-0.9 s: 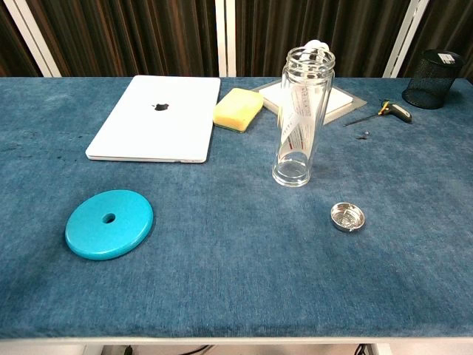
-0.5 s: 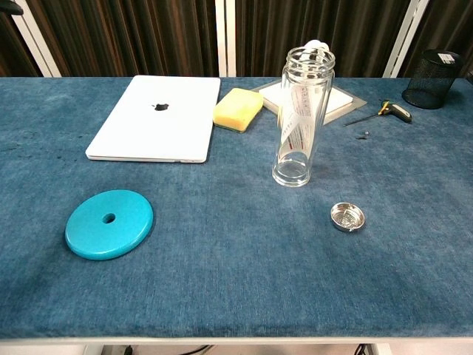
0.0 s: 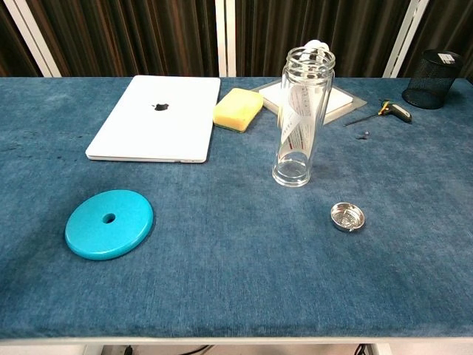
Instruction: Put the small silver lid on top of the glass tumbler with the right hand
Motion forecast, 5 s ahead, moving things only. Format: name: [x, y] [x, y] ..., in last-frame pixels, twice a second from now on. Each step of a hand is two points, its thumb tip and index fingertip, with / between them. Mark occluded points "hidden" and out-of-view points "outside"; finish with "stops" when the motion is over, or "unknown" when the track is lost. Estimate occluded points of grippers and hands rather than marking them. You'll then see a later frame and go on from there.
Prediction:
small silver lid: [347, 217] [347, 217] [347, 217] [347, 217] [347, 217] [352, 220] [357, 222] [368, 206] [404, 121] [386, 40] [333, 27]
right robot hand: outside [448, 199]/[412, 156] [405, 207]/[377, 175] [373, 213]/[353, 192] [363, 215]/[347, 202] [363, 216]/[352, 207] [363, 215]/[357, 210] [374, 200]/[371, 196] [416, 114]/[412, 109] [396, 26]/[391, 23] [338, 10]/[334, 8]

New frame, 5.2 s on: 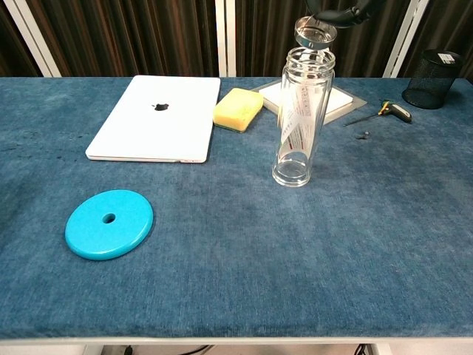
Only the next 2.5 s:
small silver lid: [315, 33] [309, 54] [310, 59] [310, 63] [309, 66] [309, 67]
right robot hand: [318, 16]/[315, 13] [311, 35]/[307, 33] [312, 42]/[310, 40] [314, 47]/[312, 45] [318, 47]/[308, 44] outside

